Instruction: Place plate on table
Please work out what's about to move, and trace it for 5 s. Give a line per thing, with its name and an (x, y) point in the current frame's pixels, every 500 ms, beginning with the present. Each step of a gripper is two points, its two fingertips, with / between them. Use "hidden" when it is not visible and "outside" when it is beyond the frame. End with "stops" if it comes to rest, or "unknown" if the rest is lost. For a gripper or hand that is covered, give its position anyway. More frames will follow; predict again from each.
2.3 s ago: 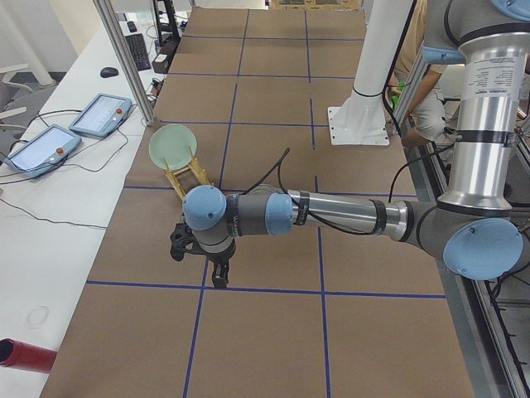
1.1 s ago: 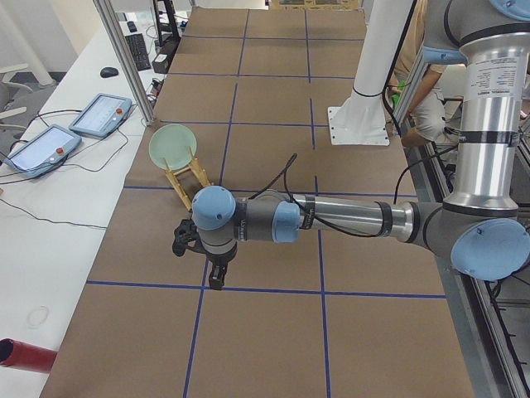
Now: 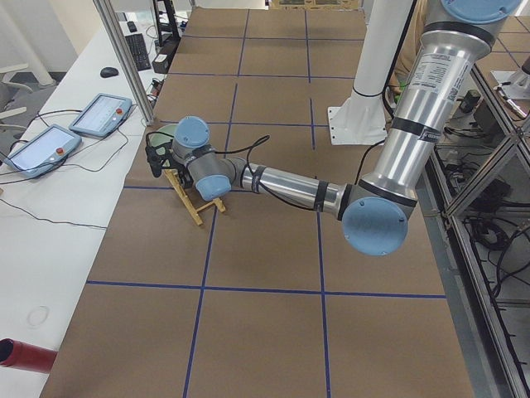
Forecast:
pale green plate: (173, 147) (173, 147) (173, 147) (173, 147) (173, 147) (172, 137) (169, 121) (183, 115) (220, 123) (251, 134) (267, 144)
black robot gripper: (181, 184)/(184, 180) (178, 170)/(180, 166) (174, 156)/(177, 152) (173, 147)/(176, 143) (174, 141)/(176, 139) (173, 130)/(174, 128) (171, 113)/(173, 112) (182, 105)/(184, 103) (214, 109)/(215, 107) (242, 119)/(243, 117) (258, 132)/(259, 129)

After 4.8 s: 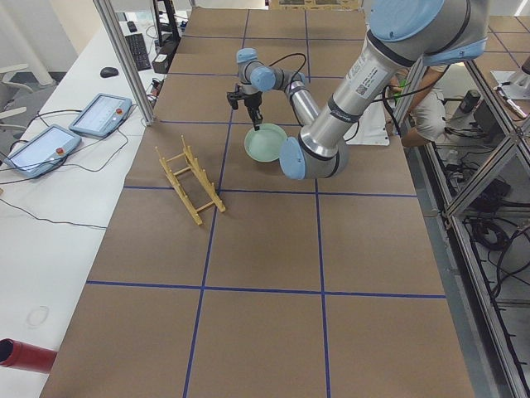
pale green plate: (266, 143) (269, 147) (271, 151) stops
black robot gripper: (257, 130)/(258, 128) (260, 134)/(260, 131) (263, 138)/(263, 134) (250, 143)/(250, 139) (223, 148)/(222, 144) (195, 189)/(194, 185) (223, 260)/(223, 256) (248, 322)/(249, 318) (251, 317)/(252, 312) (248, 311)/(249, 307) (245, 305)/(246, 301)

